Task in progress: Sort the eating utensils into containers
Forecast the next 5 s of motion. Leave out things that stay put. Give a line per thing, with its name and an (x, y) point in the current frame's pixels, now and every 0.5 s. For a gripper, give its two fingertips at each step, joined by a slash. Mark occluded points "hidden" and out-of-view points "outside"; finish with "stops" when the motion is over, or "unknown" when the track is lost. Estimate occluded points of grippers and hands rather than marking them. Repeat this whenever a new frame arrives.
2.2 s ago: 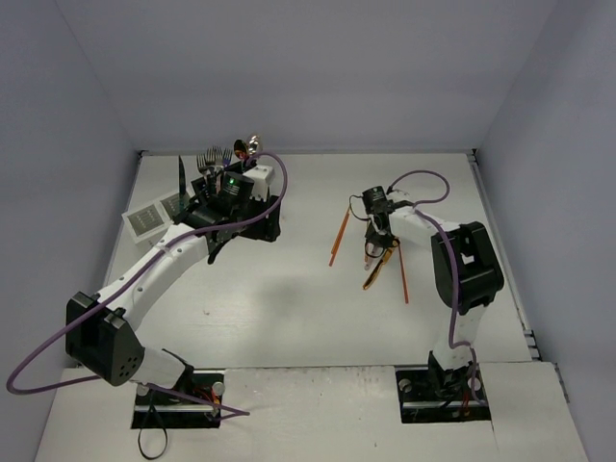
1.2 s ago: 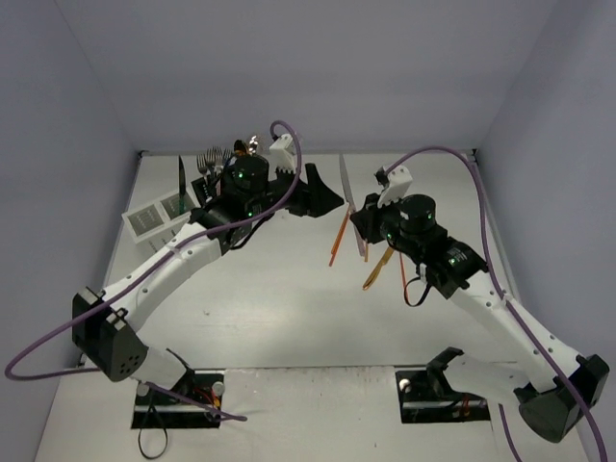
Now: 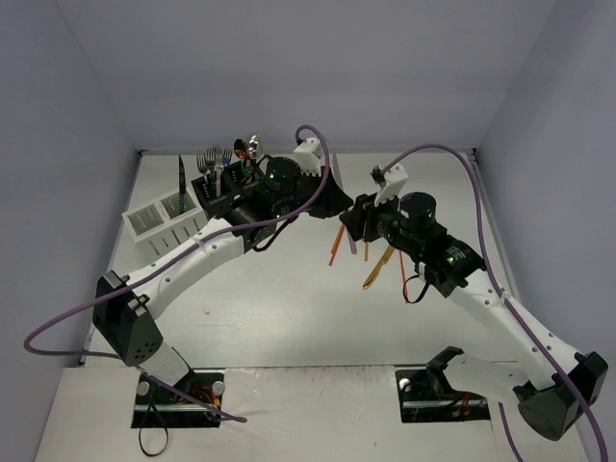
silver knife with pink handle: (344, 204) (253, 174) (190, 172) (179, 180) (183, 187) hidden hidden hidden hidden (185, 189) (185, 189)
gold knife: (381, 264) (381, 264) (381, 264) (381, 264) (381, 264) (381, 264) (381, 264) (379, 263) (371, 253) (356, 231) (342, 220)
robot's left gripper: (349, 201)/(352, 201) (243, 162)/(247, 162) (172, 152)/(175, 152) (173, 175)/(179, 175) (162, 177)/(182, 175) (187, 193)/(213, 192) (198, 203)/(224, 202) (202, 203)/(227, 203) (212, 205)/(237, 206) (262, 198)/(284, 198) (319, 205)/(339, 206)
robot's right gripper: (342, 215)/(354, 210) (340, 217)/(373, 209) (350, 227)/(384, 224) (361, 234)/(395, 236) (359, 239)/(392, 243) (369, 258)/(397, 267) (371, 261)/(385, 267) (375, 261)/(383, 265) (376, 261)/(380, 262) (360, 237)/(364, 237) (337, 225)/(341, 224)

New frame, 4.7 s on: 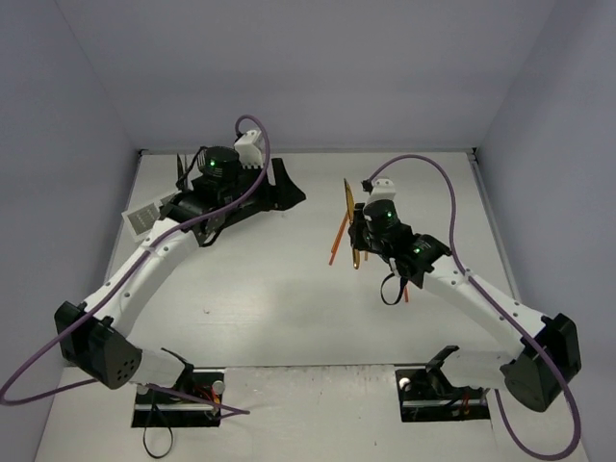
gold knife: (351, 223) (336, 218) (328, 212) (270, 190) (194, 170) (170, 177) (179, 189) hidden (182, 191) stops
red-orange chopstick: (402, 271) (402, 271) (402, 271) (402, 271) (402, 271) (402, 271) (402, 271) (402, 271) (398, 270) (370, 247) (352, 235)
robot's left gripper: (284, 196)/(304, 196) (328, 207)/(345, 208) (340, 202)/(342, 202) (272, 179)/(274, 179) (161, 149)/(163, 148) (166, 180)/(168, 180) (169, 185)/(189, 182) (186, 181)/(216, 178) (240, 211)/(267, 213) (298, 214)/(322, 216) (331, 211)/(354, 213)
robot's right gripper: (351, 230)/(355, 230) (334, 224)/(338, 222) (330, 221)/(337, 219) (326, 220)/(360, 210) (347, 223)/(382, 218) (368, 237)/(403, 239) (384, 254)/(418, 262) (389, 278)/(412, 283) (394, 279)/(398, 280) (377, 264)/(379, 264) (352, 248)/(354, 247)

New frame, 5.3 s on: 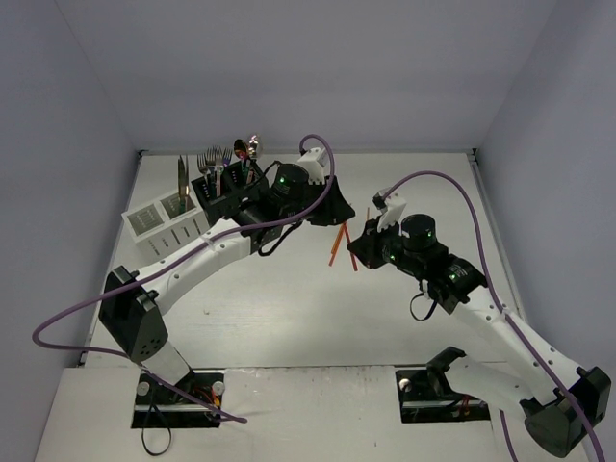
red-orange chopstick: (346, 232) (311, 219) (174, 192) (135, 204) (135, 217) (135, 224) hidden hidden hidden (143, 232) (143, 232)
orange chopstick: (367, 234) (367, 234) (367, 234) (367, 234) (367, 234) (367, 234) (367, 234) (360, 231) (340, 221) (321, 211) (251, 198)
robot's left gripper: (346, 212)/(353, 212) (320, 202)/(323, 203) (132, 163)/(135, 162) (121, 189)/(124, 188) (120, 200)/(135, 192) (137, 196)/(168, 184) (205, 229)/(238, 224) (242, 214)/(272, 211) (296, 199)/(322, 197) (322, 193)/(325, 192) (266, 175)/(269, 174)
robot's right gripper: (349, 245)/(351, 244) (335, 247)/(363, 234) (339, 249)/(372, 238) (353, 243)/(386, 237) (354, 246)/(387, 243) (353, 244)/(382, 246) (361, 248)/(371, 249) (357, 236)/(360, 236) (329, 221)/(331, 220) (321, 229)/(324, 228) (313, 233)/(342, 216)

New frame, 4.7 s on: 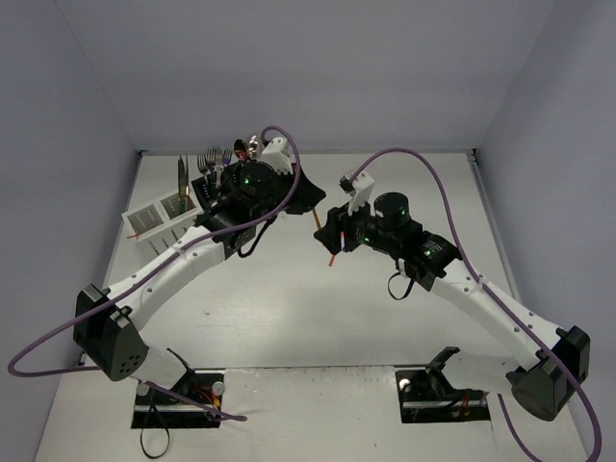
orange chopstick: (313, 207) (210, 191) (134, 180) hidden hidden hidden hidden hidden (141, 234) stops
red-orange chopstick: (339, 239) (339, 239) (339, 239) (339, 239) (339, 239) (339, 239) (340, 237) (346, 226) (353, 215) (340, 206) (328, 197)
robot's left gripper: (320, 191)/(322, 191) (180, 156)/(183, 155) (125, 173)/(127, 171) (128, 206)/(136, 201) (115, 199)/(147, 182) (150, 202)/(187, 194) (164, 199)/(202, 194) (181, 193)/(217, 191) (248, 187)/(280, 188) (304, 181)/(333, 183) (330, 189)/(335, 189)
robot's right gripper: (315, 233)/(331, 222) (320, 233)/(350, 217) (337, 231)/(368, 219) (338, 232)/(370, 222) (337, 237)/(370, 237) (326, 256)/(357, 255) (335, 256)/(350, 255) (364, 261)/(366, 261) (368, 247)/(370, 247) (344, 229)/(346, 228) (338, 229)/(340, 227)

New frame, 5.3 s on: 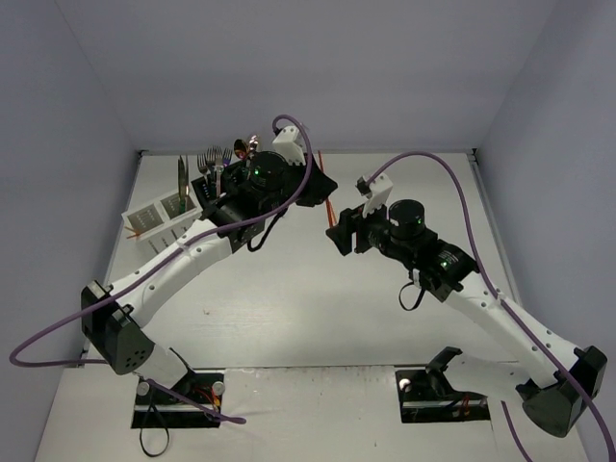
red-orange chopstick: (325, 192) (216, 185) hidden hidden hidden hidden hidden (133, 219) stops
orange chopstick: (338, 228) (338, 228) (338, 228) (338, 228) (338, 228) (338, 228) (333, 223) (315, 209) (313, 208) (246, 198) (169, 186)
robot's left gripper: (331, 182)/(334, 182) (188, 157)/(191, 156) (120, 181)/(123, 180) (124, 203)/(134, 197) (122, 194)/(158, 179) (183, 202)/(220, 196) (213, 209)/(248, 206) (260, 203)/(292, 199) (301, 188)/(319, 187) (313, 183)/(316, 183) (172, 155)/(175, 154)
robot's right gripper: (327, 230)/(347, 218) (321, 229)/(354, 213) (333, 236)/(366, 223) (340, 241)/(373, 230) (324, 235)/(352, 228) (332, 247)/(349, 244) (339, 243)/(341, 243) (322, 229)/(324, 228) (323, 228)/(325, 227) (313, 237)/(337, 220) (328, 233)/(361, 215)

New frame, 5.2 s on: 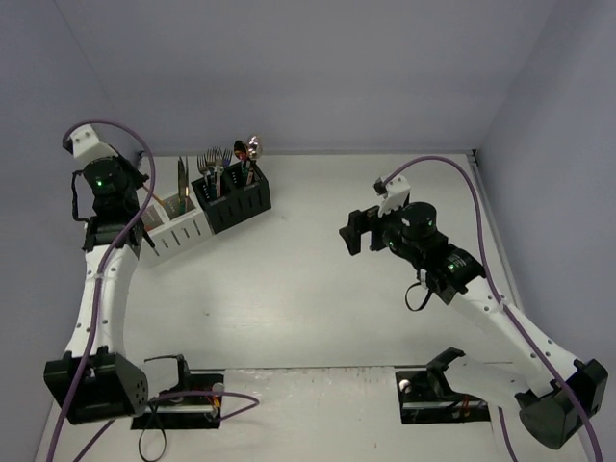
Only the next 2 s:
orange chopstick: (139, 182) hidden (134, 219) stops
robot's left gripper: (124, 162)/(127, 160) (123, 196)/(125, 194) (101, 199)/(135, 180) (68, 216)/(118, 196) (83, 283)/(134, 266)
robot's right gripper: (341, 229)/(374, 214) (346, 234)/(379, 219) (350, 234)/(384, 220) (391, 216)/(434, 207) (429, 228)/(477, 225)

